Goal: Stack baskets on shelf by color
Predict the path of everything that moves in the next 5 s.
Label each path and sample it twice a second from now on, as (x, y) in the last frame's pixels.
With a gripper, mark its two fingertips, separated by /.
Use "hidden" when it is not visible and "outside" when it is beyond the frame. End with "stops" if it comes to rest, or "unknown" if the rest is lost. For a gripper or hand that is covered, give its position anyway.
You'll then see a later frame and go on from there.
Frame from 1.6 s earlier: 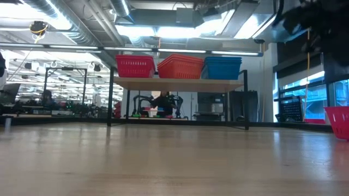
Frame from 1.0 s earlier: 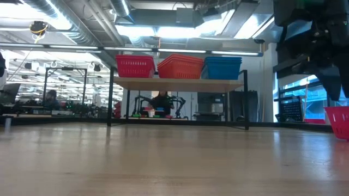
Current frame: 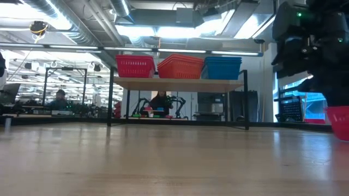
red plastic basket: (346, 124) (285, 88) (224, 53) (188, 26) (183, 18) (180, 7) (179, 4) (178, 4) (175, 5) (171, 7) (159, 16)
left gripper: outside outside outside outside outside outside outside outside outside (157, 5)/(160, 3) (145, 14)/(147, 13)
right gripper: (335, 115)/(340, 114) (284, 79)/(288, 77) (234, 43)/(237, 41) (202, 16)/(204, 13) outside outside outside outside outside outside outside

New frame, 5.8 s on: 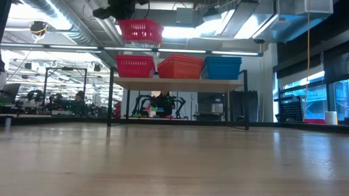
red plastic basket: (141, 32) (142, 43) (142, 47) (140, 46) (140, 46) (140, 46) (140, 45) (138, 39) (124, 23) (126, 38) (132, 49)
left gripper: (125, 29)/(128, 29) (126, 40)/(129, 40) (126, 44)/(128, 44) (124, 44)/(127, 43) (124, 43)/(127, 43) (124, 43)/(126, 42) (123, 43)/(126, 42) (122, 37)/(125, 36) (107, 21)/(109, 20) (108, 36)/(111, 34) (115, 47)/(118, 46)

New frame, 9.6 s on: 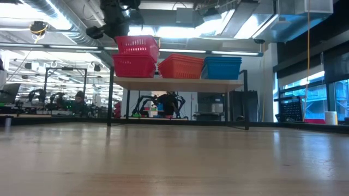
red plastic basket: (137, 49) (138, 50) (137, 52) (136, 53) (136, 53) (136, 52) (136, 52) (135, 56) (134, 60) stops
left gripper: (121, 47)/(123, 46) (121, 47)/(123, 47) (119, 48)/(122, 48) (119, 49)/(122, 48) (119, 49)/(122, 48) (119, 48)/(122, 48) (119, 47)/(122, 47) (117, 44)/(122, 43) (116, 41)/(122, 40) (117, 32)/(123, 29) (119, 21)/(124, 16)

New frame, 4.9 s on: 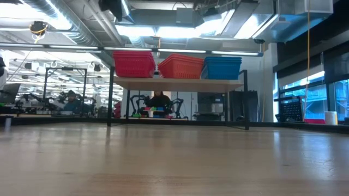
left gripper: (119, 21)/(124, 16) outside (44, 9)/(61, 0) (46, 17)/(65, 0) (48, 26)/(70, 1) (59, 36)/(83, 8) (65, 55)/(91, 34) (67, 66)/(93, 47) (69, 72)/(95, 55) stops
right gripper: outside outside outside outside (287, 0)/(299, 0) (283, 9)/(293, 0) (283, 15)/(294, 4) (282, 25)/(293, 15) (281, 31)/(292, 21) stops

